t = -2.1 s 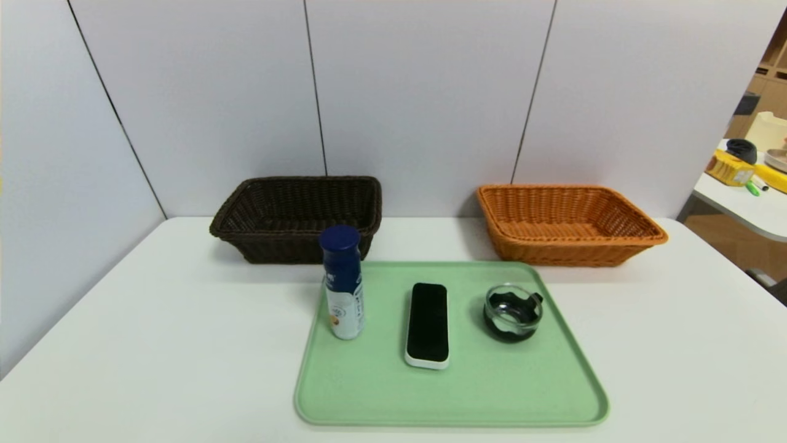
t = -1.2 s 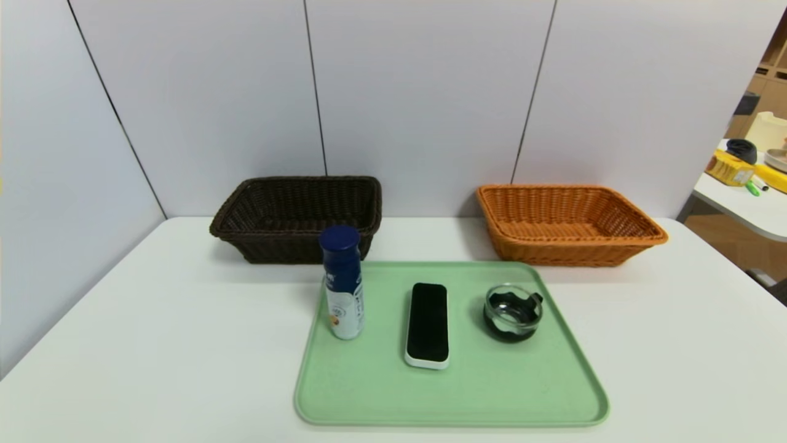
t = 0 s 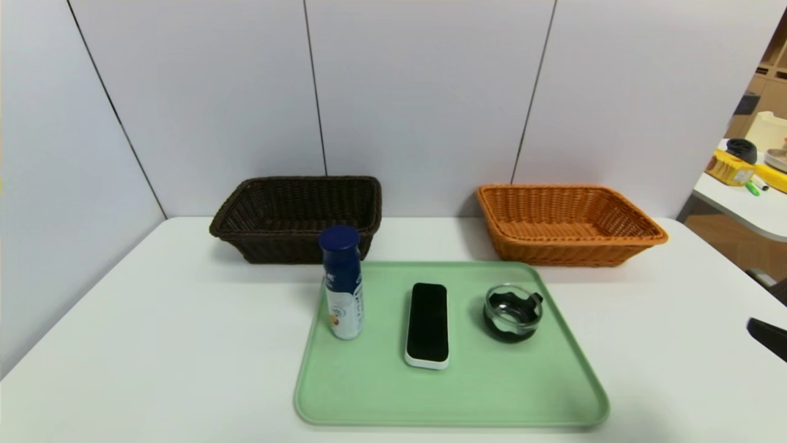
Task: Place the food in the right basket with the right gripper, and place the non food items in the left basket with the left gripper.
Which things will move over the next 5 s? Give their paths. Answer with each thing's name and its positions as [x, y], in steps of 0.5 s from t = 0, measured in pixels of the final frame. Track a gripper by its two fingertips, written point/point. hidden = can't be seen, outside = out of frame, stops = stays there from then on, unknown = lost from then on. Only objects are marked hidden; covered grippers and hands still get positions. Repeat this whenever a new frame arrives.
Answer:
right gripper: [769, 400]/[748, 324] [624, 368]/[629, 299] [480, 337]/[510, 275] [344, 308]/[398, 252] [324, 307]/[379, 252] [313, 296]/[368, 248] [302, 286]/[357, 245] [297, 280]/[352, 242] [295, 271]/[351, 237] [302, 264]/[352, 237] [311, 258]/[355, 237]

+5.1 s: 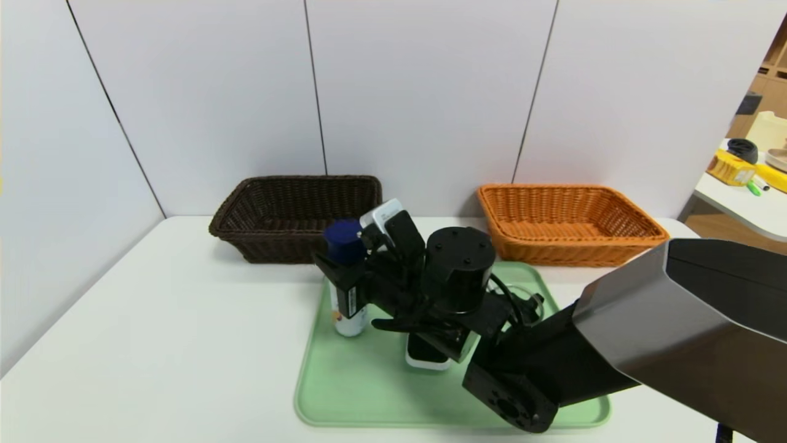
blue and white bottle: [348, 278] [357, 255] [437, 197] [516, 154] [563, 158] [572, 180] [564, 194] [561, 195] [566, 199] stops
right gripper: [314, 256]/[355, 237] [323, 229]/[365, 212] [407, 167]/[447, 157] [490, 122]/[529, 117] [542, 130]/[577, 126] [552, 153]/[585, 150] [545, 166]/[577, 163] [543, 167]/[575, 163] [540, 165]/[574, 157] [545, 157]/[578, 150] [578, 151]/[621, 146]

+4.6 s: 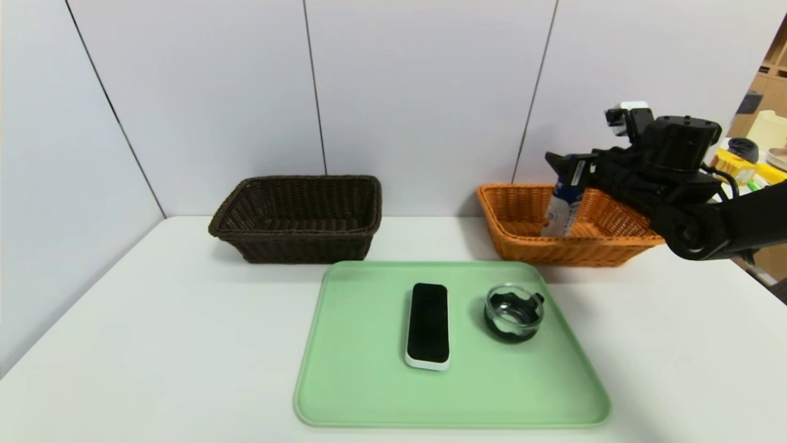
right gripper: [546, 155]/[579, 149] [586, 150]/[631, 146] [674, 184]/[729, 179] outside outside outside outside outside outside outside outside

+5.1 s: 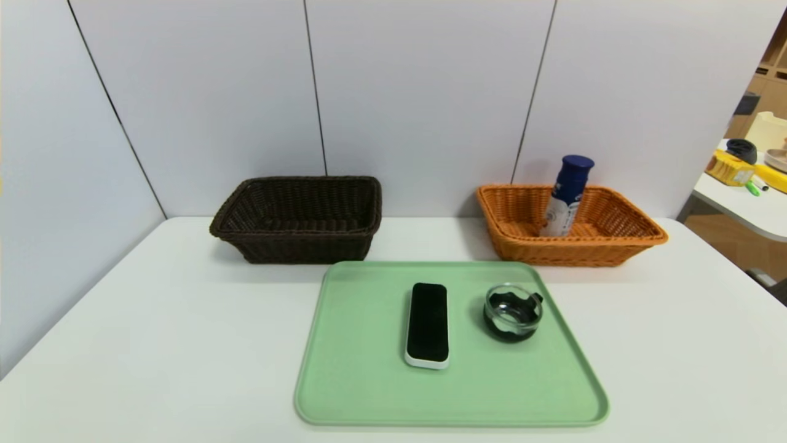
left gripper: outside outside outside outside outside [190, 362]/[120, 316] [319, 346]/[269, 294] [417, 337]/[377, 282] [493, 339]/[462, 281] [530, 349]/[502, 288] [542, 359]/[515, 296]

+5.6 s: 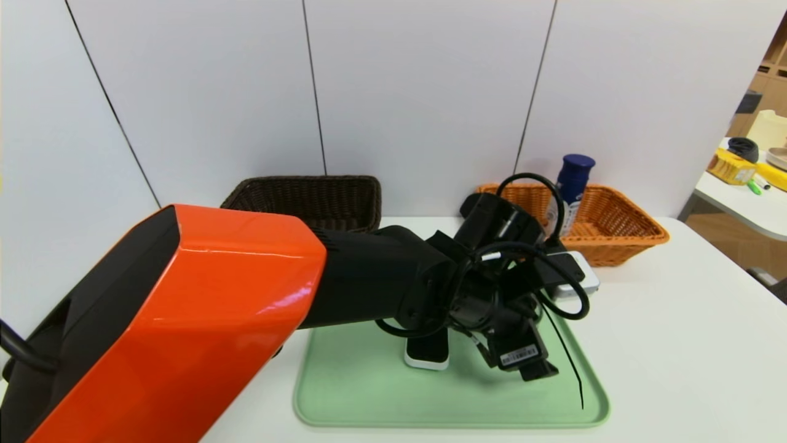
glass cup with black base: [513, 313] [512, 313] [509, 314] [506, 314] [506, 315] [502, 320] [500, 318] [477, 272] [409, 207] [332, 180] [298, 185]
left gripper: [557, 372]/[531, 304] [550, 373]/[526, 306] [535, 382]/[512, 311] [530, 386]/[508, 315] [528, 379]/[510, 319] [522, 360]/[509, 316] [520, 352]/[509, 312] [494, 303]/[485, 269] [422, 229]/[423, 201] [342, 200]/[348, 176] [307, 204]/[314, 180]

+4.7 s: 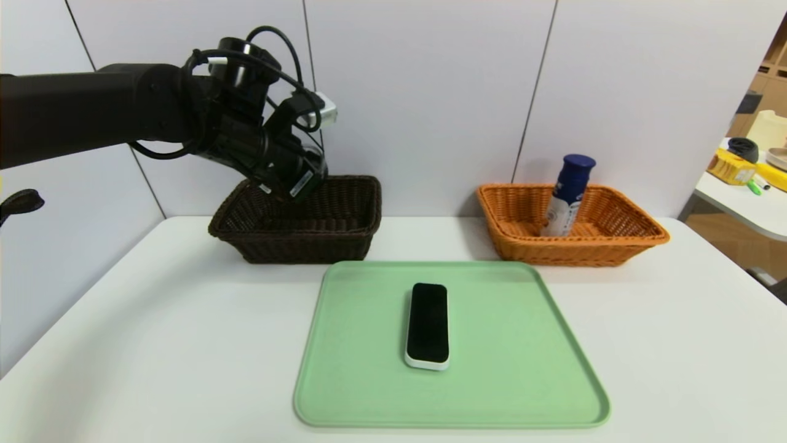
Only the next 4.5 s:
glass cup with black base: [306, 174] [294, 191] [285, 207] [290, 220] [290, 223] [290, 223] [290, 223] hidden hidden hidden
left gripper: [315, 193]/[322, 170] [304, 209]/[310, 185] [295, 224]/[301, 198] [302, 232]/[304, 198] [293, 209]/[294, 180] [323, 222]/[312, 189] [363, 237]/[339, 207] [419, 256]/[378, 238] [458, 280]/[402, 267] [473, 308]/[403, 294]

